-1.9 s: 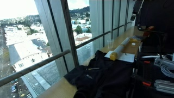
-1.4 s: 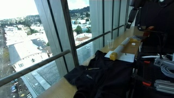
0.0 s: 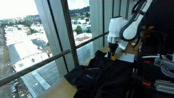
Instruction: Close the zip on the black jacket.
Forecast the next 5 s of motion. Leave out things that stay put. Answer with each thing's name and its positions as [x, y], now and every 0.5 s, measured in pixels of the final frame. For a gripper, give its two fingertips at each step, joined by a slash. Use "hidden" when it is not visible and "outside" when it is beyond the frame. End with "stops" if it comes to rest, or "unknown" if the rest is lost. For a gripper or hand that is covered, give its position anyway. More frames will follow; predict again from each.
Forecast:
black jacket zipper pull: [113, 63] [113, 63] [113, 63] [113, 63] [113, 64] [111, 65] [110, 67] [108, 71] [104, 78] [99, 89] hidden
gripper: [113, 56]/[110, 61] [112, 59]/[109, 64] [113, 59]/[110, 65] [114, 60]/[111, 64] [114, 62]/[113, 63] [113, 63]/[112, 63] [111, 65]/[111, 66] [109, 69]/[109, 70] [105, 75]/[104, 76] [100, 84]/[100, 85] [93, 92]/[93, 94]

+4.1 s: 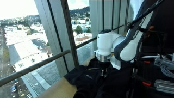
black jacket zipper pull: [103, 81] [97, 92] hidden hidden hidden hidden hidden hidden hidden hidden hidden
gripper: [103, 77]/[103, 78] [98, 87]/[98, 88] [92, 94]/[91, 96] outside outside outside [87, 95]/[87, 97] [94, 96]/outside [94, 92]/[94, 94] [97, 87]/[97, 94] [100, 69]/[99, 79]

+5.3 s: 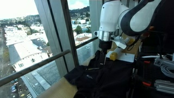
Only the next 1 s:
gripper: [103, 59]/[101, 66] [109, 43]/[107, 48] [114, 37]/[113, 41]

